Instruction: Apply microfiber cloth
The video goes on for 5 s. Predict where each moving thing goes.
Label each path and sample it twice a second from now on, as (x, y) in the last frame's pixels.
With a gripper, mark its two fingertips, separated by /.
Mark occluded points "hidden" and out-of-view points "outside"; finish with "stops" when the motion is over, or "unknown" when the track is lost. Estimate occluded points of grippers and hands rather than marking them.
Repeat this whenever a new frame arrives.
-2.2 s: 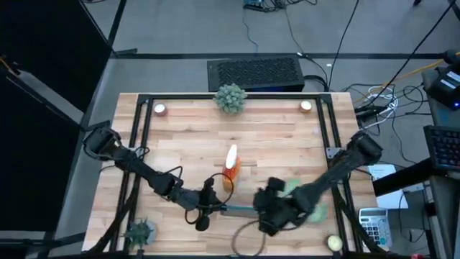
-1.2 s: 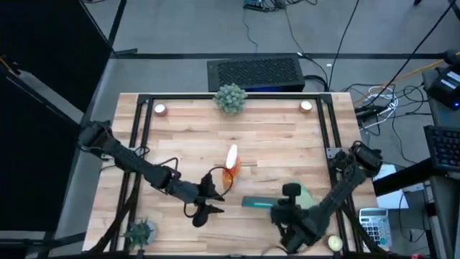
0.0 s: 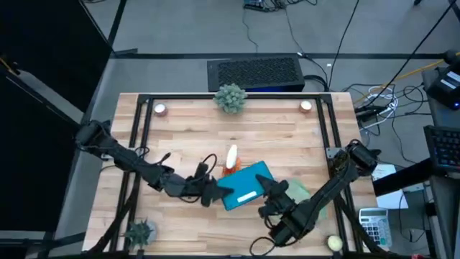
teal tablet: (246, 186) (240, 180) (224, 171) (196, 145) (190, 143) (204, 161) (209, 170) (204, 167) (201, 163) (205, 156) (211, 154)
left gripper: (234, 190)/(231, 194) (233, 189)/(231, 192) (215, 174)/(213, 177) (193, 140)/(192, 144) (193, 139)/(195, 142) (208, 158)/(209, 161) (213, 165)/(214, 169) (208, 161)/(209, 165) (204, 156)/(205, 160) (208, 149)/(209, 151) (214, 147)/(215, 150)
right gripper: (256, 175)/(258, 181) (252, 172)/(254, 178) (255, 184)/(257, 190) (252, 192)/(254, 187) (247, 192)/(251, 175) (238, 181)/(243, 164) (239, 178)/(245, 158) (253, 186)/(260, 168) (261, 190)/(268, 173) (244, 176)/(250, 156) (235, 168)/(240, 147)

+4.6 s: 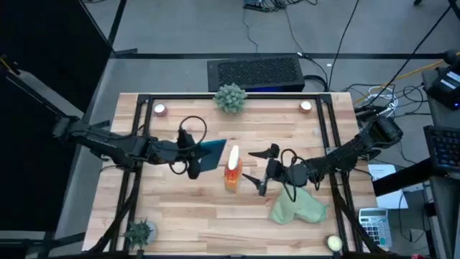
teal tablet: (207, 156) (212, 154) (218, 148) (216, 147) (215, 149) (214, 162) (214, 170) (213, 175) (212, 180) stops
orange spray bottle: (233, 170) (231, 167) (231, 168) (234, 170) (236, 171) (235, 171) (237, 172) (241, 174) (244, 176) stops
left gripper: (210, 149)/(211, 152) (215, 147)/(216, 150) (218, 142)/(220, 145) (217, 141)/(219, 143) (216, 142)/(218, 145) (217, 155)/(218, 159) (217, 163)/(217, 167) (216, 168)/(217, 171) (216, 173)/(217, 176) stops
right gripper: (242, 174)/(248, 153) (233, 166)/(238, 145) (231, 167)/(236, 146) (236, 171)/(242, 150) (241, 174)/(248, 153) (243, 171)/(252, 153) (249, 170)/(258, 153) (258, 170)/(265, 153) (263, 170)/(271, 154) (258, 176)/(267, 160) (259, 182)/(267, 164)

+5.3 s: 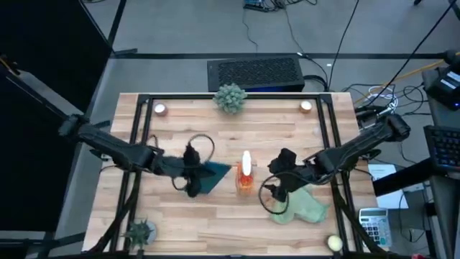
teal tablet: (211, 177) (210, 165) (219, 158) (228, 151) (236, 146) (244, 144) (239, 142) (229, 139) (224, 154) (218, 169) (212, 174)
left gripper: (215, 170)/(216, 173) (213, 157)/(213, 160) (222, 150)/(222, 153) (230, 144)/(230, 147) (237, 139)/(237, 142) (243, 137)/(243, 140) (238, 136)/(238, 139) (230, 133)/(230, 136) (226, 148)/(226, 151) (221, 164)/(222, 167) (215, 168)/(216, 171)
right gripper: (263, 186)/(270, 167) (253, 181)/(257, 159) (248, 179)/(253, 155) (244, 176)/(250, 152) (240, 173)/(247, 150) (239, 172)/(247, 150) (249, 170)/(252, 154) (257, 169)/(261, 155) (254, 174)/(259, 159) (251, 178)/(256, 164) (252, 179)/(257, 165)

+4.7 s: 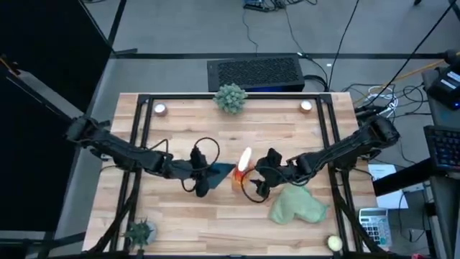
teal tablet: (216, 176) (210, 173) (210, 173) (210, 173) (210, 171) (216, 167) (230, 159) (243, 151) (252, 146) (254, 145) (245, 142)
left gripper: (219, 170)/(220, 173) (213, 166)/(213, 169) (213, 166)/(213, 169) (213, 166)/(213, 169) (213, 164)/(214, 167) (218, 160)/(219, 163) (231, 153)/(231, 156) (243, 146)/(243, 149) (251, 141)/(251, 144) (252, 140)/(252, 143) (245, 136)/(244, 139)
right gripper: (249, 180)/(255, 165) (254, 179)/(259, 165) (255, 189)/(257, 168) (254, 182)/(260, 160) (247, 175)/(255, 154) (242, 172)/(252, 152) (240, 172)/(251, 153) (237, 173)/(250, 154) (237, 173)/(250, 156) (241, 173)/(250, 158) (244, 172)/(253, 156)

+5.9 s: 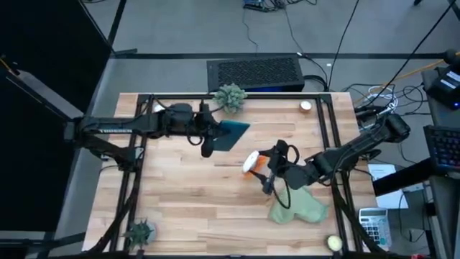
teal tablet: (230, 135) (227, 138) (215, 158) (203, 196) (216, 198) (223, 199) (223, 199) (222, 200) (219, 198) (222, 192) (226, 186)
orange spray bottle: (254, 166) (247, 176) stops
green microfiber cloth: (298, 204) (298, 204) (298, 204) (295, 203) (252, 205) (227, 212) (229, 212) (224, 208) (227, 215) (219, 210) (209, 204)
left gripper: (231, 129)/(231, 132) (228, 133)/(228, 135) (219, 153)/(219, 156) (209, 190)/(209, 194) (219, 191)/(219, 195) (225, 192)/(225, 195) (225, 191)/(225, 195) (223, 193)/(223, 196) (222, 190)/(222, 194) (224, 187)/(223, 191) (227, 182)/(226, 186)
right gripper: (249, 170)/(257, 152) (262, 180)/(270, 156) (279, 194)/(285, 166) (285, 203)/(286, 194) (250, 209)/(251, 203) (229, 217)/(231, 212) (225, 217)/(228, 212) (221, 213)/(223, 209) (229, 222)/(230, 217) (221, 216)/(223, 210) (209, 209)/(211, 205)

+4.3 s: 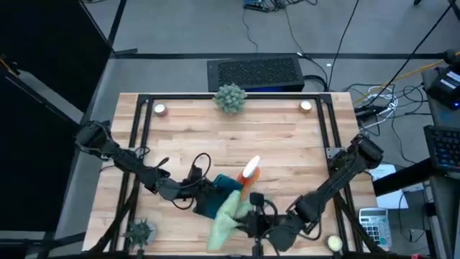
teal tablet: (218, 196) (225, 189) (226, 188) (223, 193) (219, 199) (215, 205) (214, 205) (213, 205) (211, 204) stops
green microfiber cloth: (229, 218) (212, 205) (214, 201) (219, 198) (221, 196) (223, 194) (230, 196) (238, 198) (246, 199) (251, 200) (255, 201)
left gripper: (221, 189)/(221, 192) (226, 184)/(225, 188) (227, 184)/(226, 187) (224, 187)/(224, 191) (220, 192)/(220, 195) (217, 196)/(216, 200) (217, 197)/(217, 200) (218, 197)/(218, 200) (219, 197)/(218, 201) (217, 199)/(217, 203) (215, 201)/(215, 206)
right gripper: (234, 227)/(236, 220) (213, 211)/(215, 205) (214, 207)/(217, 202) (219, 201)/(221, 196) (219, 196)/(222, 191) (219, 191)/(223, 185) (229, 196)/(232, 190) (239, 201)/(241, 195) (250, 206)/(250, 200) (254, 208)/(255, 202) (258, 209)/(259, 203)

